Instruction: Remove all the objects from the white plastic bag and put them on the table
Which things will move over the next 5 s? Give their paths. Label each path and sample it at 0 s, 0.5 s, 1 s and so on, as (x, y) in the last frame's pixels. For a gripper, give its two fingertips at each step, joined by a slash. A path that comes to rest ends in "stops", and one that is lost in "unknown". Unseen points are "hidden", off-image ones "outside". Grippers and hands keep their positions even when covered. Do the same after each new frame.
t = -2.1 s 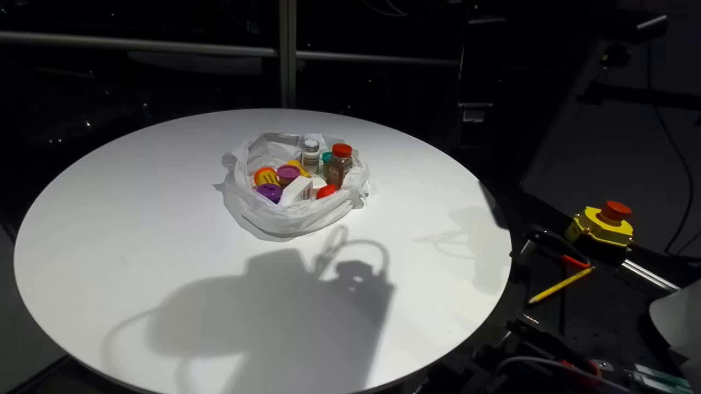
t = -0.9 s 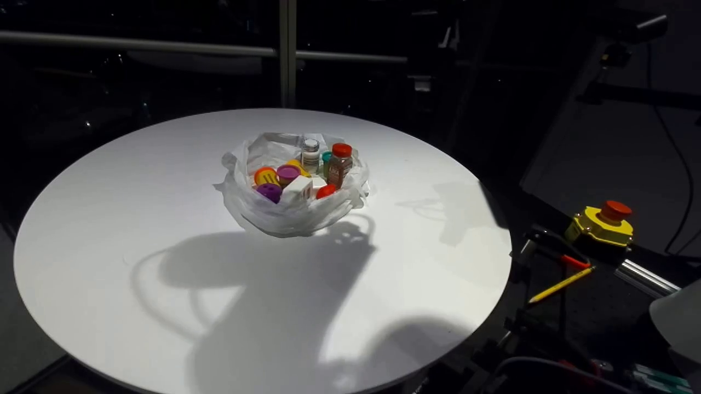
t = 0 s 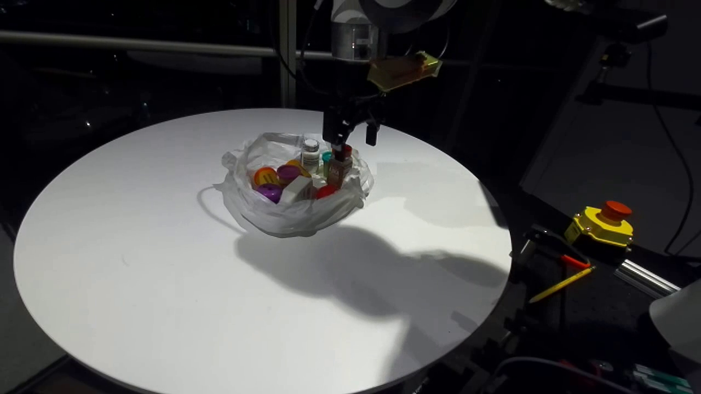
spice jar with red cap: (340, 166) (340, 166) (340, 166) (342, 159) (344, 136) (383, 148) (412, 172) (416, 184) stops
gripper: (370, 144)/(342, 160) (364, 145)/(336, 161) (357, 144)/(332, 156) (349, 148)/(334, 155) (351, 120)/(334, 126) (397, 116)/(376, 121) (428, 154)/(408, 157) (430, 168)/(410, 170) (438, 138)/(399, 143) (380, 128)/(340, 134) (355, 140)/(320, 145)

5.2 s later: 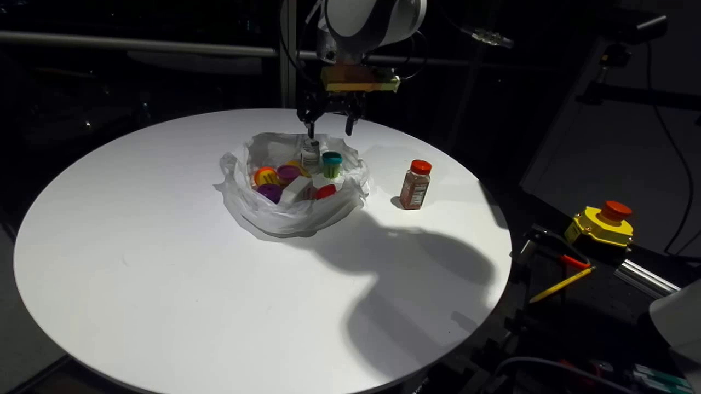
small white pill bottle: (310, 156) (310, 156) (310, 157) (310, 157) (304, 150) (315, 136) (360, 190) (367, 206) (371, 217) stops
gripper: (347, 133)/(313, 137) (333, 131)/(298, 133) (328, 140)/(299, 143) (320, 148)/(305, 150) (313, 136)/(296, 139) (328, 120)/(308, 123) (376, 177)/(355, 182) (387, 205)/(366, 209) (390, 171)/(349, 176) (376, 151)/(338, 154) (358, 153)/(322, 152)

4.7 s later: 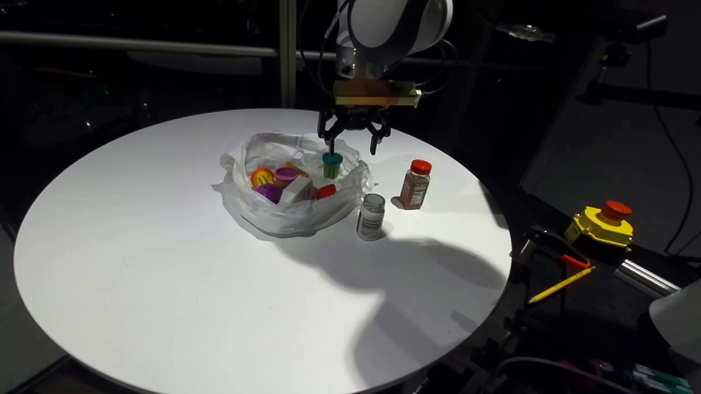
Play-Doh tub with teal lid: (332, 165) (332, 165) (332, 165) (331, 164) (323, 154) (311, 152) (318, 213) (320, 233) (321, 243) stops
gripper: (371, 153)/(334, 154) (352, 154)/(316, 152) (349, 161)/(313, 160) (343, 161)/(323, 161) (336, 144)/(315, 143) (322, 140)/(295, 142) (333, 207)/(306, 217) (336, 233)/(299, 248) (329, 166)/(280, 177) (336, 154)/(292, 162) (321, 152)/(281, 158)

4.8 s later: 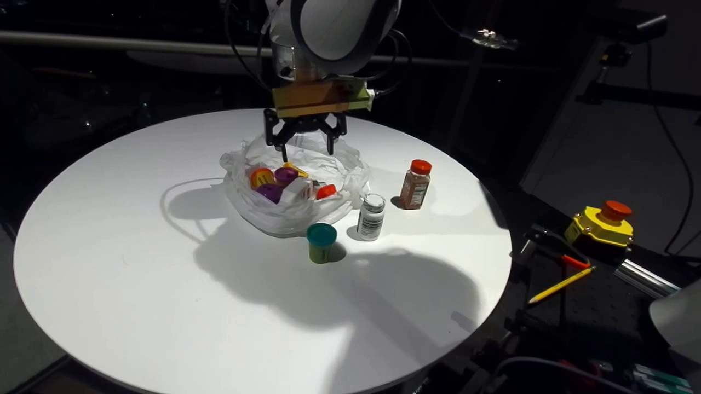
Play-Doh tub with magenta lid: (286, 181) (286, 181) (286, 181) (286, 181) (287, 181) (276, 158) (271, 137) (291, 177) (314, 226) (336, 271) (336, 271)
gripper: (328, 152)/(287, 159) (316, 158)/(276, 164) (308, 165)/(269, 172) (306, 172)/(267, 180) (301, 178)/(279, 184) (291, 159)/(269, 164) (286, 127)/(257, 133) (319, 185)/(285, 198) (354, 254)/(327, 271) (350, 250)/(311, 272) (353, 172)/(305, 187)

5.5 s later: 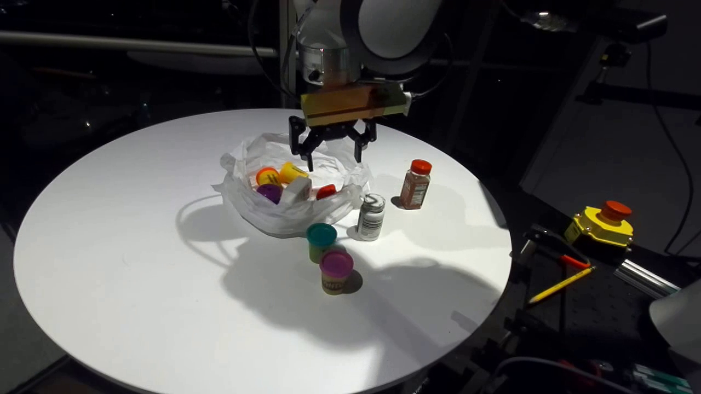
white bottle with red label: (296, 195) (296, 195) (293, 193) (291, 192) (287, 183) (286, 133) (333, 169) (393, 259) (407, 285) (393, 273) (386, 269)
gripper: (356, 159)/(312, 168) (336, 170)/(294, 170) (318, 181)/(277, 178) (307, 186)/(286, 183) (301, 174)/(285, 171) (300, 110)/(282, 106) (339, 127)/(316, 125) (394, 228)/(370, 234) (404, 252)/(386, 263) (381, 241)/(363, 251) (366, 174)/(318, 190)

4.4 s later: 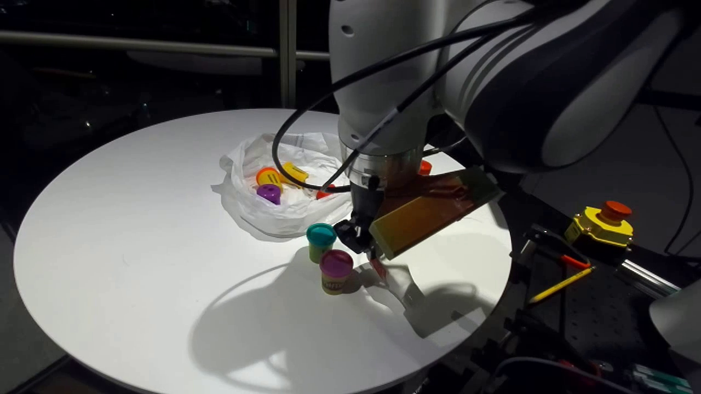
white bottle with red label: (394, 274) (388, 269) (381, 265) stops
Play-Doh tub with yellow lid: (294, 175) (294, 175) (294, 175) (294, 175) (294, 175) (294, 175) (294, 175) (294, 175) (294, 175) (294, 175) (318, 173)
gripper: (387, 244)/(371, 254) (366, 194)/(325, 211) (361, 121)/(313, 131) (351, 126)/(315, 144) (337, 113)/(305, 132) (337, 115)/(306, 136) (328, 151)/(305, 175) (316, 161)/(298, 186) (303, 165)/(288, 186) (299, 170)/(291, 182) (303, 159)/(294, 170)

